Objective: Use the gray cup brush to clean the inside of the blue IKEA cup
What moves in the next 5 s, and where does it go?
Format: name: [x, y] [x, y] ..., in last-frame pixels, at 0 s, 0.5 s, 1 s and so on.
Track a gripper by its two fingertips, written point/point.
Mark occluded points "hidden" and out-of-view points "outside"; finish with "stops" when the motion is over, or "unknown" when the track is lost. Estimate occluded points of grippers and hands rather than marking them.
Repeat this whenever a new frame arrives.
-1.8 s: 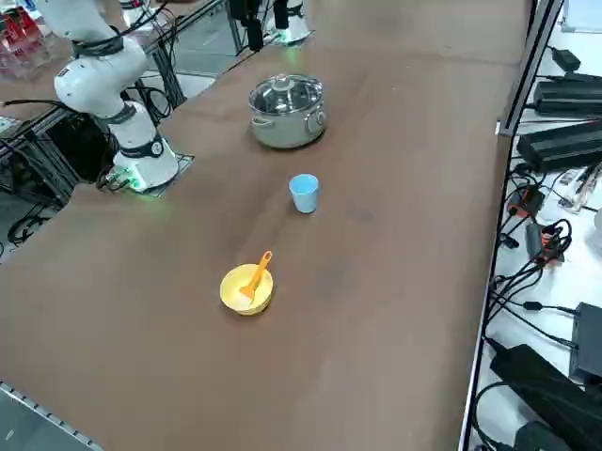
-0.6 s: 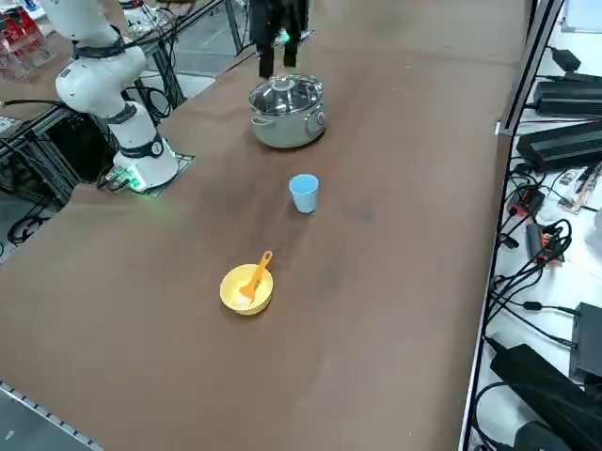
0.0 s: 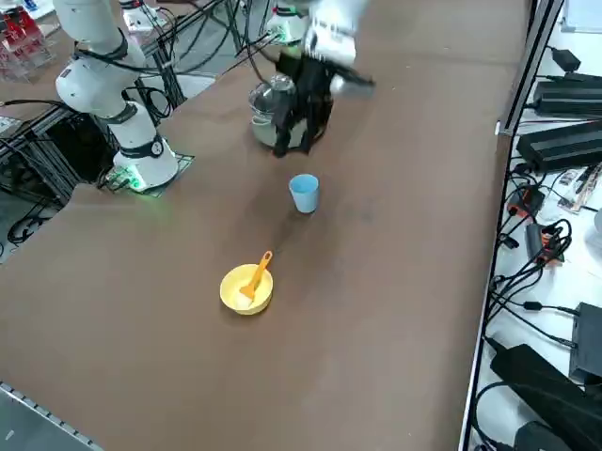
gripper: [277, 155]/[303, 153] [274, 211]/[297, 209] [271, 239]/[288, 239] [268, 248]/[282, 248] [264, 253]/[277, 254] [262, 256]/[274, 258] [262, 258]/[272, 260] [262, 259]/[271, 260] stops

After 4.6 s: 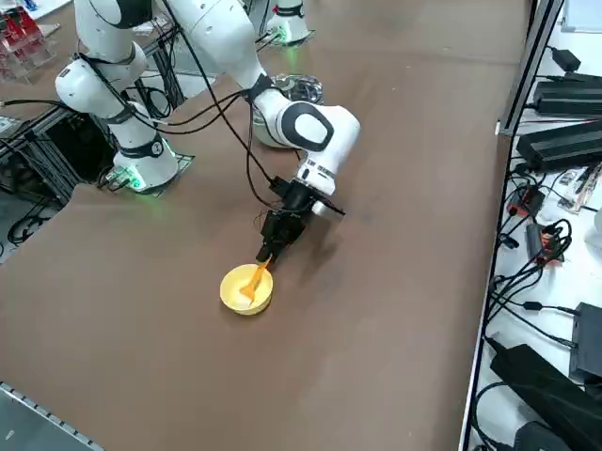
orange brush with white bristles: [253, 282] [257, 277] [261, 273] [267, 241] [280, 197] [299, 168] [311, 148] [302, 158] [296, 167] [297, 173] [303, 180]
gripper: [261, 261]/[268, 262] [264, 261]/[266, 262] [268, 257]/[269, 258] [280, 217]/[281, 217] [289, 150]/[290, 150] [311, 114]/[312, 114] [309, 127]/[310, 127] [300, 140]/[301, 139] [293, 146]/[294, 146] [294, 155]/[294, 154] [299, 162]/[300, 161]

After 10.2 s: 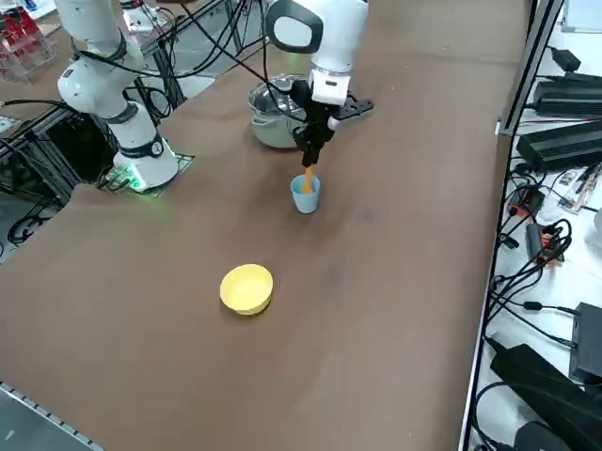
gripper: [309, 165]/[309, 164] [314, 160]/[314, 160] [309, 154]/[309, 154] [302, 155]/[303, 155] [301, 160]/[301, 160] [313, 157]/[313, 157] [317, 152]/[318, 152] [309, 150]/[310, 150] [304, 155]/[305, 155] [305, 159]/[306, 159] [326, 146]/[327, 145]

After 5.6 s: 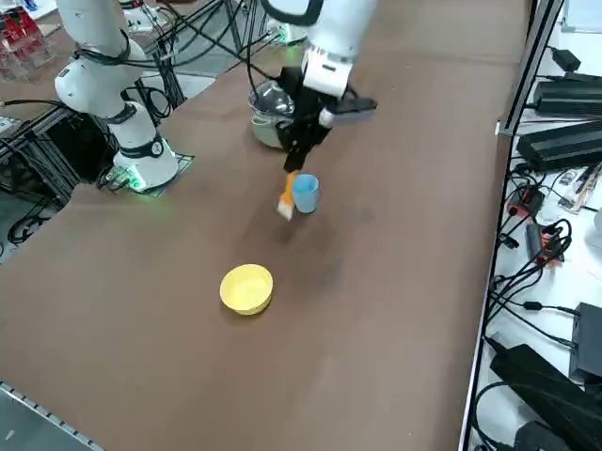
orange brush with white bristles: [288, 193] [261, 235] [245, 262] [237, 276] [240, 280] [245, 280] [251, 281] stops
gripper: [291, 170]/[292, 169] [267, 209]/[267, 209] [248, 241]/[249, 240] [242, 252]/[242, 252] [245, 254]/[247, 254] [242, 254]/[260, 252] [258, 238]/[280, 236] [281, 199]/[304, 196] [298, 136]/[322, 124] [290, 95]/[314, 73] [288, 62]/[310, 40]

